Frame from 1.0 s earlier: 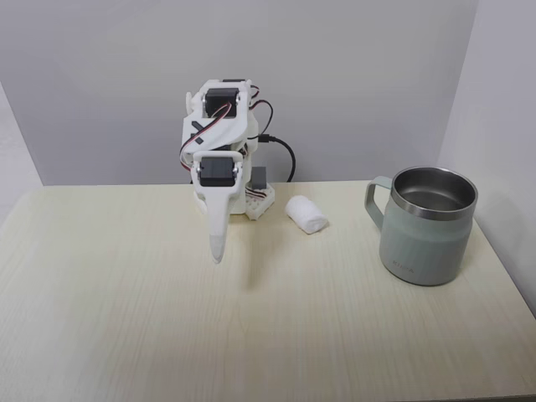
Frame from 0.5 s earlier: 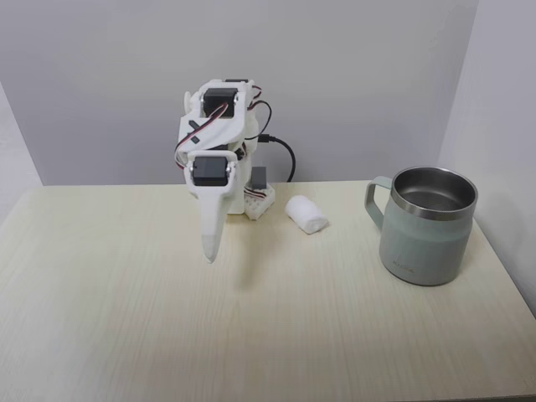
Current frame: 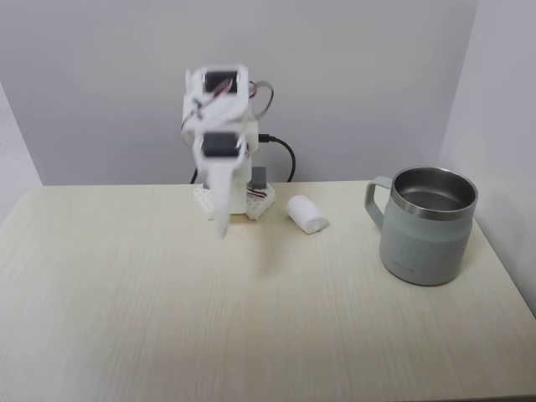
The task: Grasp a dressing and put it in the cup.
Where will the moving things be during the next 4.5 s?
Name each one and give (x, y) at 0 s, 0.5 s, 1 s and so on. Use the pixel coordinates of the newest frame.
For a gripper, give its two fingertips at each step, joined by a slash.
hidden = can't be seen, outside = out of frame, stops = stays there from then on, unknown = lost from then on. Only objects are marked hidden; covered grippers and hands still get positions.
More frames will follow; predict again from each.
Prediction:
white gauze roll: (307, 214) (307, 214) (307, 214) (306, 215) (302, 217) (308, 201) (339, 139) hidden hidden hidden
white robot gripper: (222, 231)/(222, 238) (307, 156)/(327, 149) (299, 179)/(336, 161) (292, 219)/(325, 200) (291, 229)/(315, 210) (297, 213)/(319, 195) (331, 154)/(360, 137) (365, 163)/(404, 142) (400, 172)/(448, 148) (420, 177)/(475, 152)

